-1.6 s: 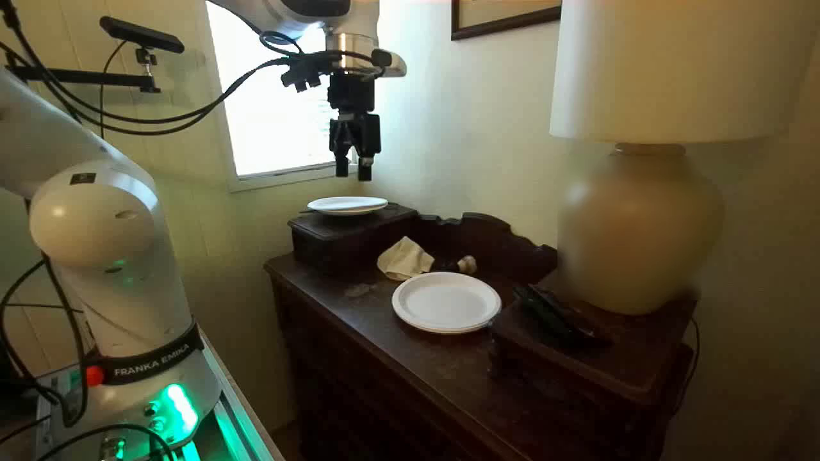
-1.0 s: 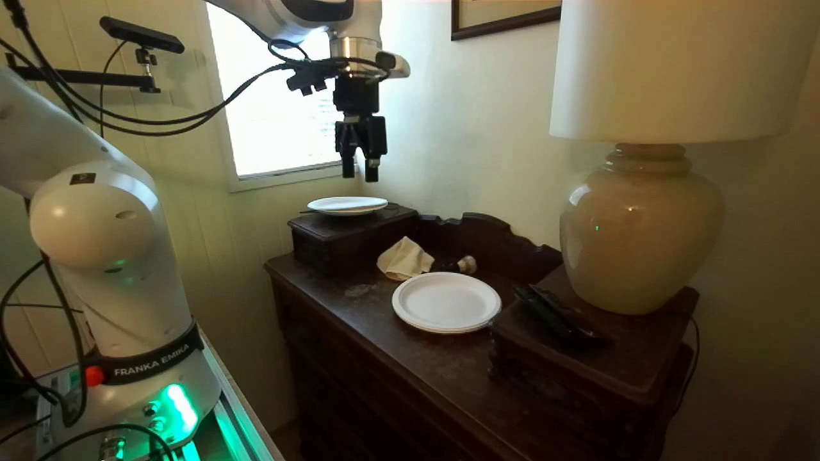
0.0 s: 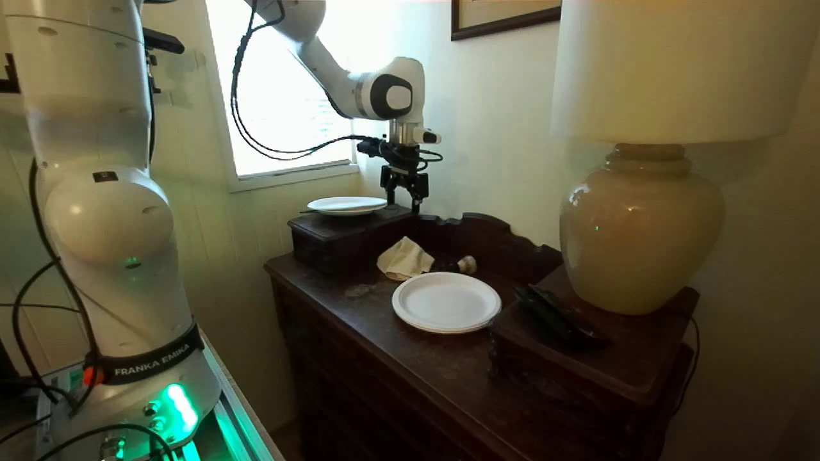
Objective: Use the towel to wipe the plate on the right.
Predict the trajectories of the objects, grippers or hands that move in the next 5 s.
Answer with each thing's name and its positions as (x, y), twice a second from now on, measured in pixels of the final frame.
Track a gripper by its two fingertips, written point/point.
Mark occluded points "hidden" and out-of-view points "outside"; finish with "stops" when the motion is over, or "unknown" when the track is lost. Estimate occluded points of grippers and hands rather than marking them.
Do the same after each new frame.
gripper: (415, 213)/(393, 205) (419, 220)/(396, 213) (420, 224)/(398, 217) (422, 244)/(401, 235) (419, 249)/(401, 241) (419, 250)/(400, 241) (418, 251)/(400, 242) (416, 254)/(402, 247) (416, 256)/(404, 250) (409, 250)/(407, 250) (405, 233)/(403, 232)

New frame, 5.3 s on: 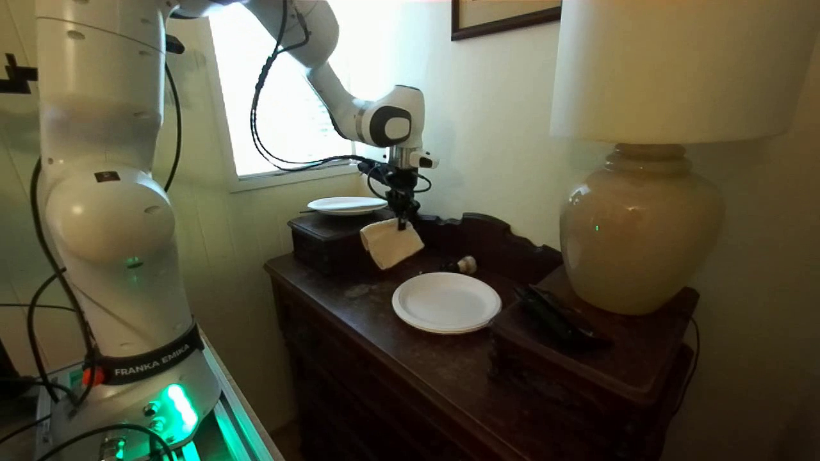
cream towel: (391, 242) (409, 261) (418, 271) (416, 295) (430, 302) (455, 311) (476, 317) (473, 301) (459, 288) (418, 285) (386, 273)
white paper plate: (446, 302) (446, 302) (446, 302) (446, 302) (448, 306) (459, 310) (467, 313) (463, 306) (451, 301) (419, 301) (415, 301)
gripper: (402, 229)/(400, 228) (419, 246)/(418, 245) (429, 258)/(429, 257) (429, 287)/(429, 285) (446, 310)/(446, 308) (473, 318)/(474, 317) (503, 318)/(503, 316) (501, 297)/(501, 296) (472, 279)/(471, 277) (431, 276)/(430, 274) (403, 263)/(402, 261)

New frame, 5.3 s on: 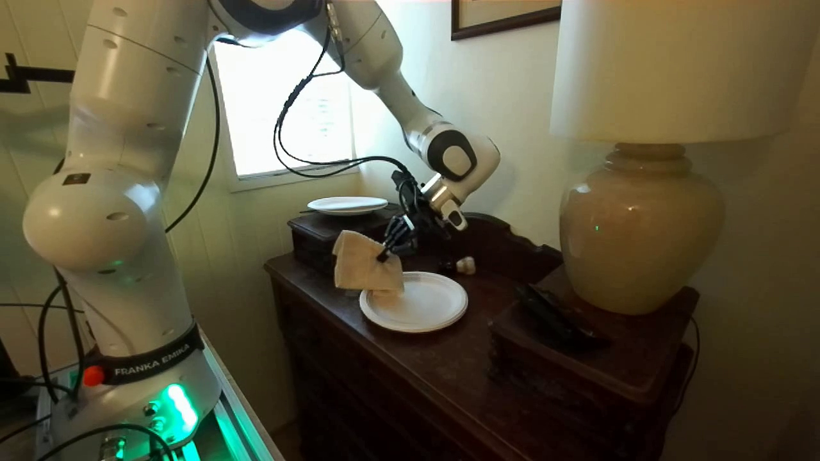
cream towel: (365, 265) (375, 298) (409, 303) (448, 313) (482, 320) (496, 310) (478, 299) (460, 288) (441, 285) (441, 307) (465, 321)
white paper plate: (414, 301) (414, 301) (444, 301) (468, 303) (483, 304) (484, 300) (478, 298) (471, 295) (464, 295) (461, 301) (468, 307)
gripper: (380, 262)/(379, 260) (384, 294)/(383, 293) (413, 305)/(412, 304) (466, 313)/(464, 312) (503, 321)/(503, 319) (516, 307)/(516, 306) (500, 292)/(499, 290) (469, 279)/(468, 277) (437, 283)/(436, 282) (440, 307)/(440, 305) (477, 325)/(477, 324)

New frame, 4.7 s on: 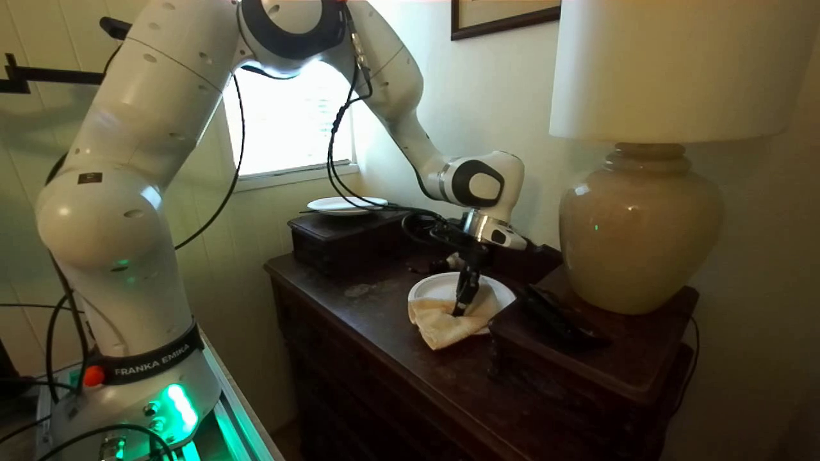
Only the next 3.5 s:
cream towel: (452, 318) (476, 324) (500, 296) (472, 250) (427, 232) (407, 244) (407, 265) (407, 265)
gripper: (456, 317)/(456, 316) (494, 329)/(494, 328) (517, 298)/(517, 296) (483, 242)/(482, 240) (438, 222)/(437, 221) (409, 227)/(406, 225) (413, 227)/(397, 218) (441, 211)/(417, 208)

